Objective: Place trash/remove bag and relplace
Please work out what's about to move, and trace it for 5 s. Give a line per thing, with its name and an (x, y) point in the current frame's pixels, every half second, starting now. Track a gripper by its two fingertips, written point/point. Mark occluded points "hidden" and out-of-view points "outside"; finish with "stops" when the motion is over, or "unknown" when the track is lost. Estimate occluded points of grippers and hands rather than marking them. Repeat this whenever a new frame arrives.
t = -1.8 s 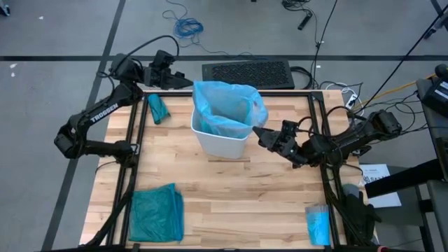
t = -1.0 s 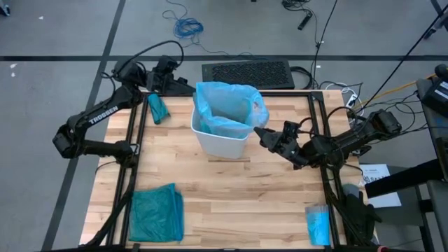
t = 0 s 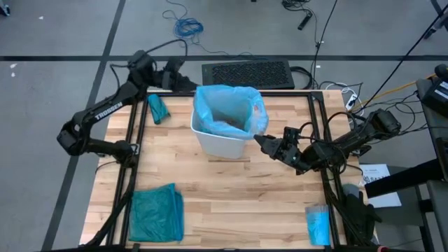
light blue plastic bag: (229, 113) (231, 118) (238, 119) (235, 117) (235, 117) (241, 122) stops
white plastic bin: (222, 125) (222, 125) (222, 125) (222, 125) (224, 125) (233, 129) stops
robot's left gripper: (201, 87)/(199, 86) (203, 115)/(199, 115) (221, 128)/(219, 129) (211, 119)/(207, 120) (213, 103)/(212, 104) (213, 125)/(211, 125) (213, 107)/(211, 108) (219, 111)/(219, 113) stops
robot's right gripper: (255, 136)/(255, 136) (257, 129)/(257, 129) (256, 121)/(256, 121) (260, 118)/(260, 118) stops

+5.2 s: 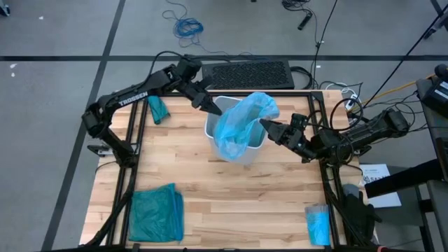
light blue plastic bag: (242, 122) (242, 122) (242, 122) (242, 122) (241, 120) (237, 115) (232, 115) (234, 117) (232, 116) (233, 116) (239, 116)
robot's left gripper: (221, 114)/(221, 115) (223, 110)/(222, 111) (223, 110)/(222, 110) (224, 107)/(224, 107) (224, 97)/(224, 97) (211, 78)/(211, 78) (214, 81)/(214, 81) (214, 82)/(214, 82) (214, 84)/(214, 84) stops
robot's right gripper: (261, 120)/(261, 120) (261, 119)/(261, 119) (261, 119)/(261, 119) (261, 119)/(261, 119) (261, 119)/(261, 119) (272, 114)/(272, 114) (253, 108)/(253, 108) (252, 109)/(252, 109) (246, 115)/(246, 115) (255, 123)/(255, 123) (270, 121)/(270, 121)

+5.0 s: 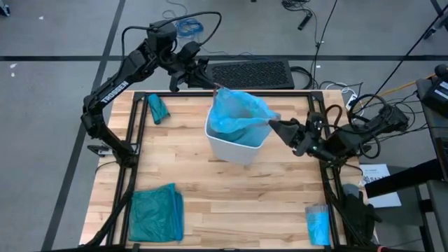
light blue plastic bag: (239, 116) (236, 116) (235, 118) (234, 120) (237, 124) (239, 124) (240, 123) (242, 122) (244, 125) stops
robot's left gripper: (215, 87)/(215, 87) (215, 86)/(215, 86) (215, 86)/(215, 86) (218, 98)/(218, 98) (228, 108)/(228, 108) (241, 126)/(241, 126) (243, 126)/(243, 126) (237, 124)/(237, 124) (238, 120)/(238, 120) (242, 124)/(242, 124) (245, 127)/(245, 127)
robot's right gripper: (270, 121)/(270, 121) (259, 118)/(259, 118) (255, 119)/(255, 119) (253, 111)/(253, 111) (244, 111)/(244, 111) (247, 109)/(247, 109) (242, 125)/(242, 125) (251, 122)/(251, 122) (249, 125)/(249, 125) (247, 128)/(247, 128) (245, 128)/(245, 128)

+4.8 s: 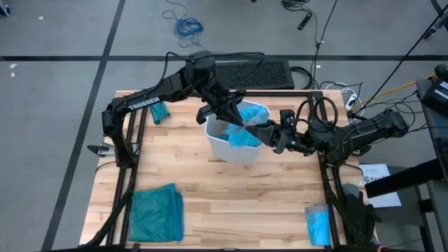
light blue plastic bag: (244, 126) (243, 127) (242, 127) (243, 124) (234, 121) stops
robot's left gripper: (242, 125)/(242, 125) (250, 131)/(250, 131) (247, 132)/(247, 132) (243, 127)/(243, 127) (221, 99)/(221, 99) (226, 100)/(226, 100) (231, 108)/(231, 108) (234, 108)/(234, 108) (237, 112)/(237, 112) (237, 108)/(237, 108) (233, 100)/(230, 103)
robot's right gripper: (247, 128)/(247, 128) (246, 127)/(246, 127) (247, 128)/(247, 128) (263, 117)/(263, 117) (257, 112)/(257, 112) (254, 112)/(254, 112) (247, 115)/(247, 115) stops

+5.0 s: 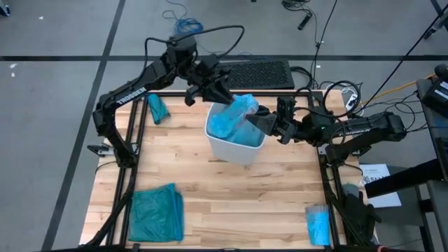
light blue plastic bag: (235, 120) (234, 119) (235, 120) (235, 121) (234, 121) (234, 122) (237, 121) (245, 120) (240, 123) stops
robot's left gripper: (233, 100)/(230, 103) (226, 90)/(220, 96) (228, 100)/(222, 106) (229, 103)/(224, 109) (229, 104)/(223, 110) (229, 105)/(223, 110) (229, 105)/(223, 111) (229, 105)/(223, 111) (229, 105)/(223, 111) (227, 106)/(226, 107) (227, 104)/(227, 104)
robot's right gripper: (247, 115)/(247, 115) (247, 115)/(247, 115) (250, 112)/(250, 112) (242, 126)/(242, 126) (247, 125)/(247, 125) (251, 123)/(249, 120) (253, 127)/(253, 127) (262, 121)/(262, 121) (260, 121)/(260, 121) (257, 123)/(257, 123) (254, 125)/(254, 125)

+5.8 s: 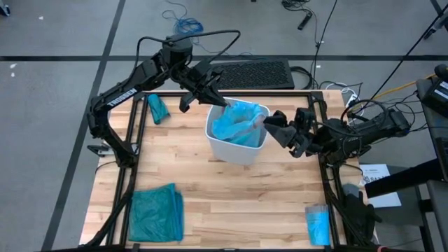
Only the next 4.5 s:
robot's right gripper: (266, 124)/(261, 119) (263, 121)/(260, 118) (262, 122)/(258, 119) (258, 124)/(254, 122) (257, 126)/(254, 123) (256, 128)/(255, 127) (272, 123)/(272, 123) (258, 128)/(258, 128) stops

